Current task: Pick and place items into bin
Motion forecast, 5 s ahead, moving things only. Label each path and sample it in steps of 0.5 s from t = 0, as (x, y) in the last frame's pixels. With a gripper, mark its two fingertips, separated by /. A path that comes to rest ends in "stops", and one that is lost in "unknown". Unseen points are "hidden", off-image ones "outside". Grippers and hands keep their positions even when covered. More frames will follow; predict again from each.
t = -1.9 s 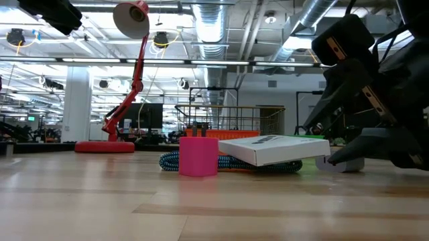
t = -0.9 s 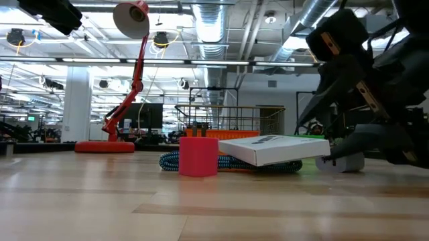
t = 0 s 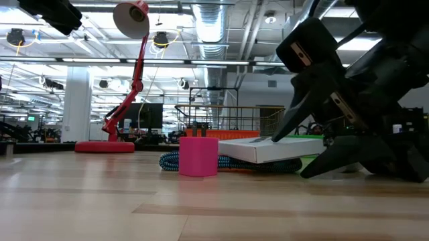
white product box: (270, 148) (269, 149) (270, 149) (269, 150) (267, 150) (264, 149) (254, 143) (252, 136) (244, 89) (237, 55) (237, 82)
right gripper: (273, 140)/(302, 175) (276, 143)/(304, 177) (284, 142)/(312, 174) (287, 142)/(314, 171) (282, 139)/(307, 168) (280, 137)/(302, 163) (278, 133)/(289, 147) (274, 125)/(285, 138) (262, 85)/(269, 95) (251, 57)/(255, 64) (249, 84)/(255, 88)

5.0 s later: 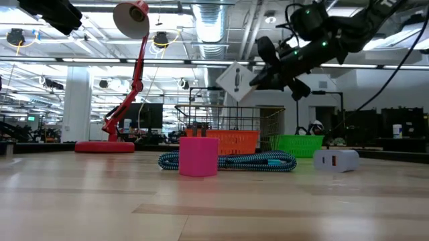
white product box: (237, 82) (242, 98) (246, 141) (247, 151) stops
right gripper: (249, 84)/(255, 88) (253, 101)/(258, 103) (253, 100)/(257, 104) (253, 99)/(257, 103) (249, 97)/(254, 101) (245, 95)/(249, 99) (243, 95)/(247, 99) (240, 93)/(244, 98) (234, 90)/(238, 94) (233, 90)/(237, 95) (243, 104)/(247, 108)

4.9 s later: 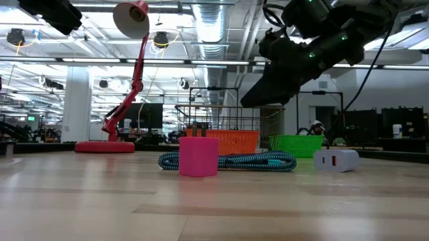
right gripper: (241, 102)/(245, 106) (253, 110)/(257, 114) (252, 130)/(256, 134) (251, 150)/(255, 154) (245, 143)/(249, 147) (245, 137)/(248, 141) (247, 141)/(252, 146) (250, 145)/(255, 149) (254, 148)/(258, 152) (256, 151)/(259, 155) (256, 154)/(259, 157)

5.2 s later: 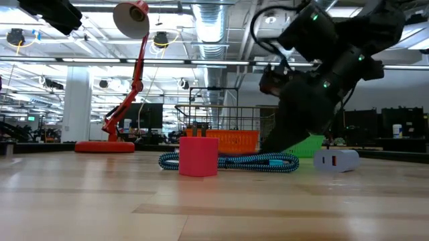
dark blue cable: (227, 155) (237, 85) (287, 66) (310, 102) (317, 128) (316, 134) stops
right gripper: (256, 155)/(259, 158) (253, 90)/(256, 93) (297, 70)/(301, 71) (318, 105)/(321, 106) (321, 128)/(325, 129) (310, 121)/(316, 122) (301, 114)/(307, 116) (285, 93)/(290, 96) (275, 77)/(279, 81) (279, 84)/(282, 88) (284, 91)/(288, 94)

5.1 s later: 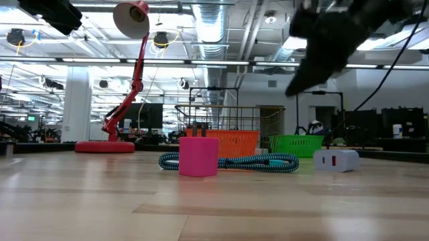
teal braided cable: (229, 162) (229, 162) (229, 162) (235, 148) (271, 94) (303, 73) (317, 103) (312, 125) (315, 131) stops
right gripper: (286, 93)/(289, 96) (277, 137)/(284, 141) (261, 156)/(271, 160) (260, 149)/(266, 152) (285, 95)/(290, 97) (311, 73)/(315, 75) (322, 102)/(326, 103) (319, 122)/(324, 123) (316, 121)/(322, 123) (300, 89)/(303, 90) (319, 102)/(334, 102)

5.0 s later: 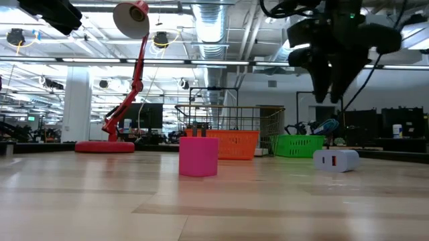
white USB charger: (337, 161) (337, 161) (337, 161) (337, 161) (273, 104) (230, 76) hidden hidden hidden hidden hidden
right gripper: (319, 102)/(334, 102) (321, 127)/(344, 130) (323, 153)/(354, 157) (324, 166)/(353, 171) (265, 103)/(278, 114) (222, 77)/(229, 84) (215, 82)/(221, 83) (214, 80)/(220, 82) (225, 74)/(241, 70) (212, 64)/(237, 56) (191, 101)/(214, 100)

